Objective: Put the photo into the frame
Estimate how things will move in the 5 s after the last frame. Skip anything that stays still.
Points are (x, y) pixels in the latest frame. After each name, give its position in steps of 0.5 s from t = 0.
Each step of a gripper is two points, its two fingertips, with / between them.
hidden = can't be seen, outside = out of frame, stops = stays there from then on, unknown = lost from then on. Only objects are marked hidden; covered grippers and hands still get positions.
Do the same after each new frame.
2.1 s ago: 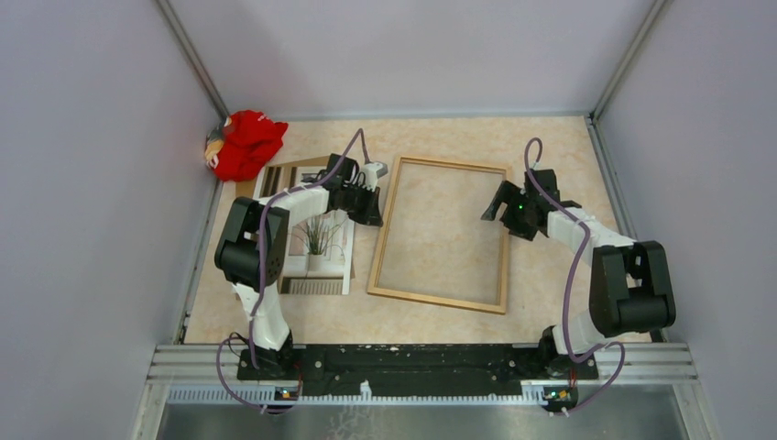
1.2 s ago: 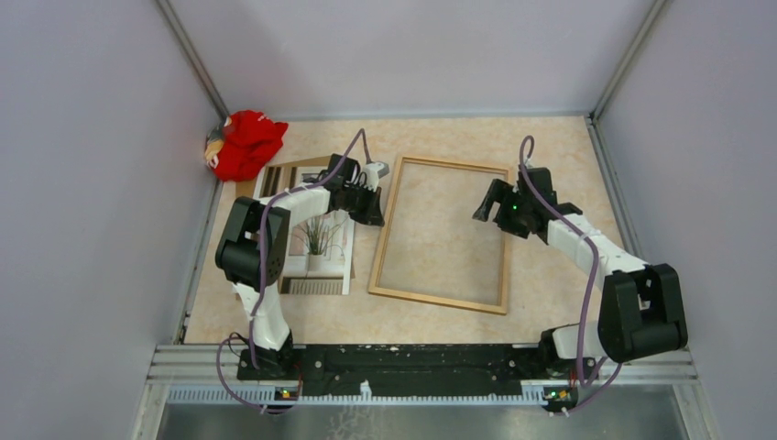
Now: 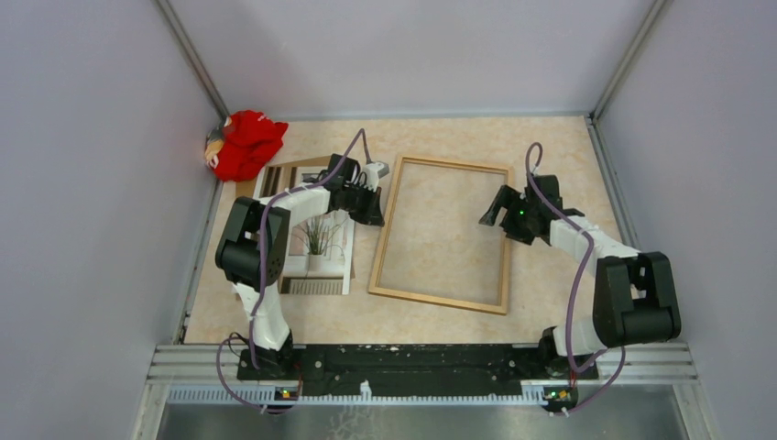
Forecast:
robot's right gripper: (481, 221)/(505, 234) (480, 218)/(503, 232) (479, 213)/(499, 228) (478, 208)/(495, 225) (472, 193)/(484, 208) (461, 214)/(471, 230) (462, 217)/(471, 229) (461, 211)/(471, 221) (468, 213)/(479, 220) (477, 217)/(496, 225) (480, 222)/(504, 232)

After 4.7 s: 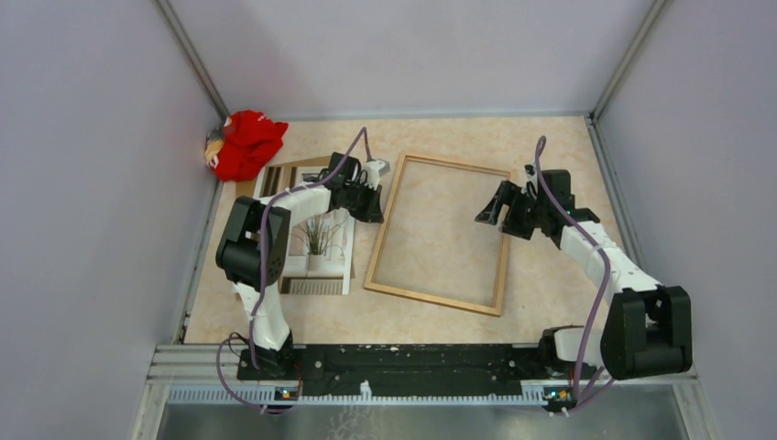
wooden picture frame: (446, 232) (446, 232) (446, 232) (446, 232) (453, 240) (459, 246) stops
robot's left gripper: (383, 221)/(383, 221) (384, 221)/(384, 221) (384, 221)/(384, 221) (384, 222)/(384, 222) (389, 229)/(389, 229) (386, 239)/(390, 241) (261, 174)/(275, 176) (247, 215)/(257, 217) stops
robot's right gripper: (478, 218)/(499, 228) (480, 223)/(505, 234) (486, 226)/(511, 237) (472, 276)/(482, 278) (484, 271)/(506, 278) (476, 223)/(504, 235) (363, 193)/(389, 198) (347, 206)/(369, 212) (336, 206)/(354, 214) (337, 208)/(349, 216) (345, 214)/(348, 215)

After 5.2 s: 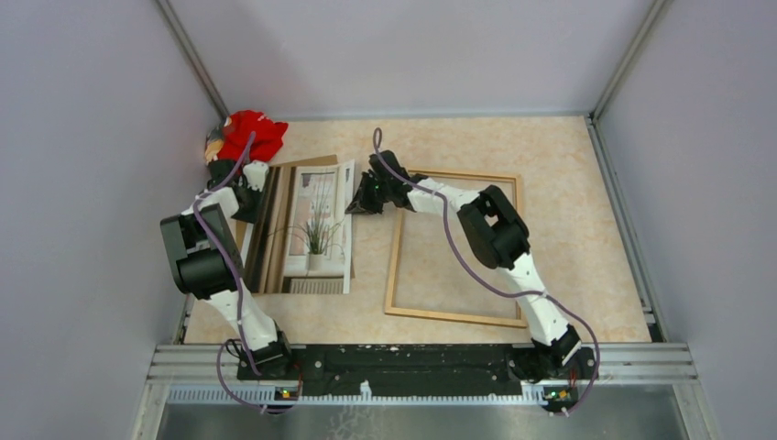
photo of a potted plant: (302, 228) (308, 219) (464, 177) (494, 211) (468, 230) (448, 240) (452, 242) (460, 245) (466, 247) (471, 248) (463, 248)
robot's left gripper: (249, 217)/(257, 219) (244, 204)/(273, 210) (270, 190)/(297, 200) (277, 197)/(304, 206) stops
robot's right gripper: (346, 213)/(347, 213) (348, 191)/(348, 191) (501, 162)/(501, 162) (467, 183)/(467, 183) (413, 204)/(413, 204) (397, 208)/(397, 208) (424, 198)/(424, 198) (428, 202)/(428, 202) (427, 203)/(427, 203) (429, 217)/(429, 217) (413, 216)/(438, 215)

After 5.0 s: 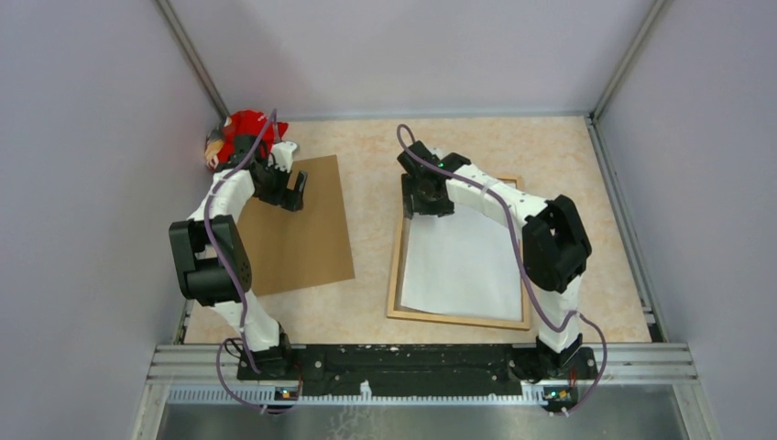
brown backing board: (293, 225) (293, 225) (293, 225) (295, 224) (308, 220) (313, 218) (310, 216) (308, 214) (318, 197) (354, 153) (372, 152)
robot's left gripper: (275, 197)/(302, 207) (265, 197)/(293, 205) (206, 214)/(233, 219) (201, 225)/(226, 231) (229, 206)/(253, 215) (235, 204)/(259, 212) (235, 201)/(259, 210) (251, 196)/(274, 207) (252, 198)/(279, 212) (301, 163)/(317, 195) (313, 192)/(320, 228)
robot's right gripper: (413, 216)/(438, 214) (395, 206)/(429, 204) (339, 201)/(369, 200) (333, 210)/(361, 210) (340, 206)/(367, 209) (342, 202)/(366, 209) (343, 203)/(360, 217) (321, 192)/(328, 203) (340, 208)/(340, 208) (378, 132)/(378, 133) (393, 148)/(394, 149)

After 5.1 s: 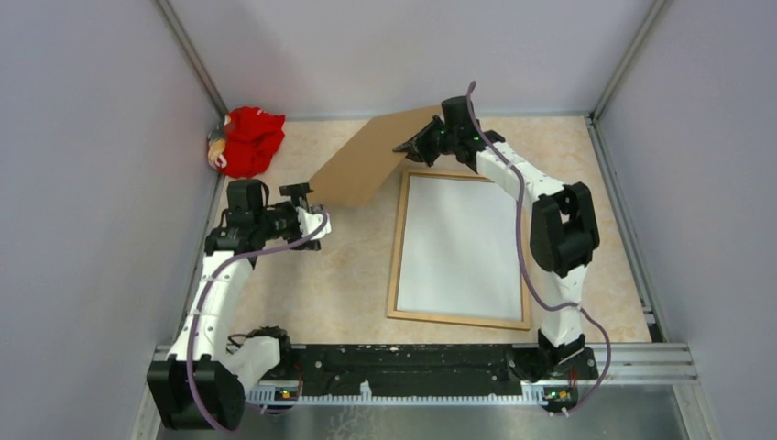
brown backing board: (373, 156) (356, 165) (350, 164) (361, 161) (380, 183) (374, 197) (369, 194) (431, 109) (470, 135) (480, 206) (463, 230)
robot's left gripper: (312, 192)/(320, 228) (322, 185)/(328, 219) (321, 187)/(321, 187) (317, 172)/(317, 172) (331, 195)/(331, 195) (331, 203)/(331, 203) (328, 184)/(332, 201) (295, 117)/(328, 156) (300, 108)/(330, 133) (319, 166)/(342, 185) (335, 181)/(353, 199)
robot's right gripper: (394, 151)/(394, 151) (388, 158)/(388, 158) (387, 157)/(388, 159) (408, 163)/(427, 158) (433, 193)/(446, 155) (416, 218)/(420, 184) (406, 190)/(406, 190) (434, 121)/(435, 121) (496, 133)/(496, 133) (514, 184)/(515, 184) (498, 204)/(498, 204)

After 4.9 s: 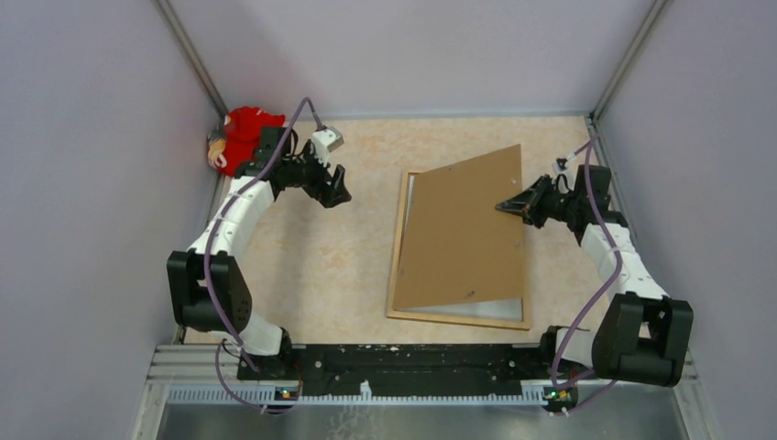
brown backing board: (463, 231) (464, 224) (462, 230) (460, 234) (457, 236) (455, 240) (455, 244) stops
robot's left gripper: (333, 180)/(351, 197) (338, 180)/(356, 200) (337, 181)/(355, 200) (335, 182)/(355, 202) (336, 182)/(355, 202) (336, 183)/(355, 203) (335, 186)/(355, 205) (331, 186)/(352, 204) (356, 207)/(370, 215) (378, 232)/(389, 237) (383, 245)/(389, 247)
robot's right gripper: (498, 206)/(498, 206) (497, 200)/(498, 200) (495, 206)/(495, 206) (494, 210)/(494, 210) (489, 213)/(489, 213) (482, 218)/(505, 230) (479, 224)/(513, 229) (486, 217)/(522, 220) (445, 222)/(469, 228) (400, 262)/(416, 261) (397, 276)/(409, 274)

